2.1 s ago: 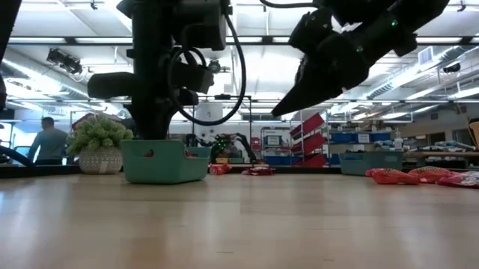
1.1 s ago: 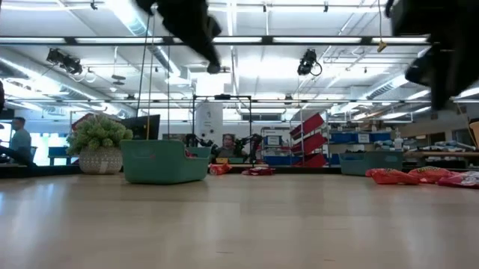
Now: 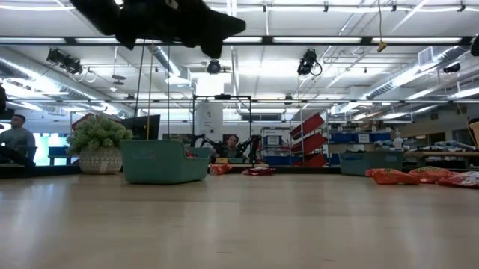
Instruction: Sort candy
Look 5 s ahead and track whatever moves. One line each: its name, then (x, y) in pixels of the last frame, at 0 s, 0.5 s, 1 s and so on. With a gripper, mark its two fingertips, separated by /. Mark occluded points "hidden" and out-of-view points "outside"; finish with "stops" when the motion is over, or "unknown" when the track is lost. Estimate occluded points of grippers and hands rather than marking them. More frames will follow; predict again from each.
red candy packet: hidden hidden hidden (314, 116) (196, 115) (160, 135) (153, 156) stops
robot's left gripper: (244, 25)/(244, 25) (214, 38)/(214, 38) (188, 32)/(188, 32) (183, 56)/(183, 56) (172, 58)/(172, 58) (173, 61)/(173, 61) stops
robot's right gripper: outside outside outside (309, 109)/(309, 109) (191, 108)/(191, 108) (163, 130)/(164, 132) (177, 97)/(188, 111) (296, 79)/(296, 80) outside outside outside

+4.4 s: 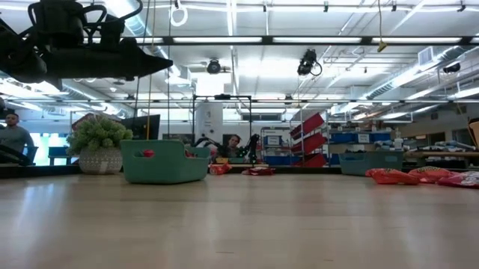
red candy packet: hidden hidden hidden hidden hidden hidden hidden (361, 84) (236, 103) (219, 123) (202, 142)
yellow plastic basket: (476, 134) (476, 134) (476, 134) (476, 135) (475, 136) (475, 138) (473, 145) stops
robot's right gripper: outside outside outside outside outside outside outside (320, 83)/(321, 85) (217, 100)/(218, 101) (190, 130)/(191, 131) (191, 140)/(200, 142)

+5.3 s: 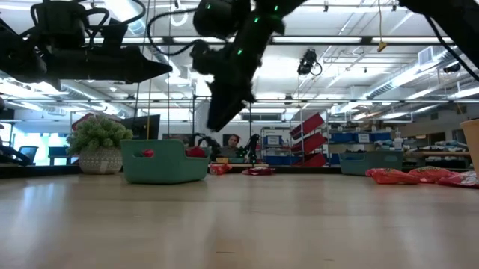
yellow plastic basket: (473, 145) (473, 145) (465, 148) (447, 157) (417, 164) (354, 163) stops
orange candy packet: (393, 176) (393, 176) (393, 176) hidden hidden hidden hidden hidden (352, 133) (337, 91) hidden
robot's left gripper: (173, 69)/(173, 69) (173, 71)/(173, 71) (173, 77)/(173, 77) (173, 78)/(173, 78) (173, 77)/(173, 77) (173, 78)/(173, 78) (173, 82)/(173, 82) (175, 86)/(175, 86) (177, 92)/(177, 92) stops
robot's right gripper: (211, 126)/(216, 128) (293, 126)/(294, 126) (420, 85)/(420, 85) outside (328, 145)/(328, 145) (289, 127)/(290, 131) (388, 160)/(386, 159) (392, 182)/(390, 180) (345, 134)/(346, 135) (325, 97)/(326, 100) (317, 138)/(319, 145)

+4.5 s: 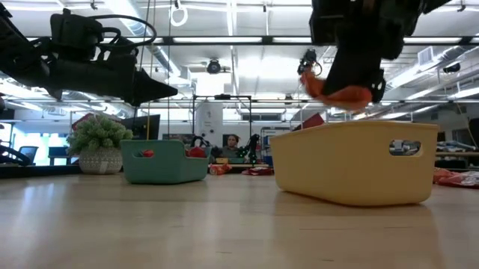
robot's left gripper: (177, 92)/(177, 92) (177, 91)/(177, 91) (167, 95)/(167, 95) (114, 88)/(114, 88) (103, 111)/(103, 111) (131, 89)/(131, 89) (158, 72)/(158, 72) (170, 98)/(170, 98) (170, 98)/(170, 98) (173, 99)/(173, 99) (176, 94)/(176, 94)
robot's right gripper: (325, 97)/(326, 100) (317, 138)/(319, 145) (322, 78)/(321, 88) (327, 109)/(327, 109) outside outside outside outside (397, 85)/(396, 86) (332, 126)/(332, 126) (346, 146)/(343, 151)

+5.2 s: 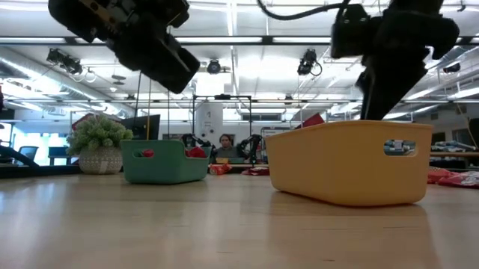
orange candy packet: (433, 175) (433, 175) (433, 175) (397, 157) (336, 111) hidden hidden hidden hidden hidden hidden
robot's left gripper: (186, 74)/(186, 74) (195, 63)/(195, 63) (192, 70)/(192, 70) (190, 72)/(190, 72) (187, 78)/(187, 78) (188, 79)/(188, 79) (186, 82)/(186, 82) (183, 88)/(183, 88) (187, 89)/(187, 89) stops
robot's right gripper: (369, 127)/(364, 130) (408, 157)/(408, 154) (415, 177)/(418, 169) (409, 175)/(410, 175) (320, 110)/(320, 111) (308, 148)/(310, 153) (316, 89)/(316, 117) outside/(475, 133) outside outside outside

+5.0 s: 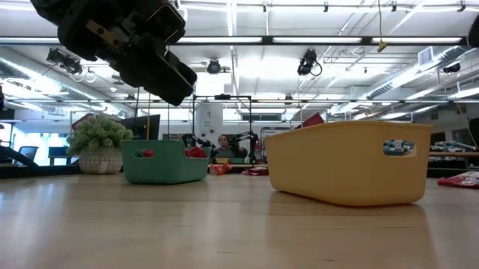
yellow plastic basket: (349, 163) (349, 163) (349, 163) (348, 163) (348, 163) (348, 163) (313, 162) stops
orange candy packet: hidden (440, 99) (368, 103) hidden hidden hidden hidden hidden hidden hidden hidden
robot's left gripper: (189, 91)/(189, 91) (190, 94)/(190, 94) (188, 98)/(188, 97) (184, 102)/(184, 102) (182, 104)/(182, 104) (173, 114)/(173, 114) (149, 126)/(149, 126) outside outside outside outside
robot's right gripper: outside outside (345, 93)/(344, 99) (330, 95)/(327, 111) (305, 120)/(305, 121) (296, 142)/(296, 142) (267, 130)/(267, 130) (285, 88)/(285, 88) (288, 94)/(288, 94) stops

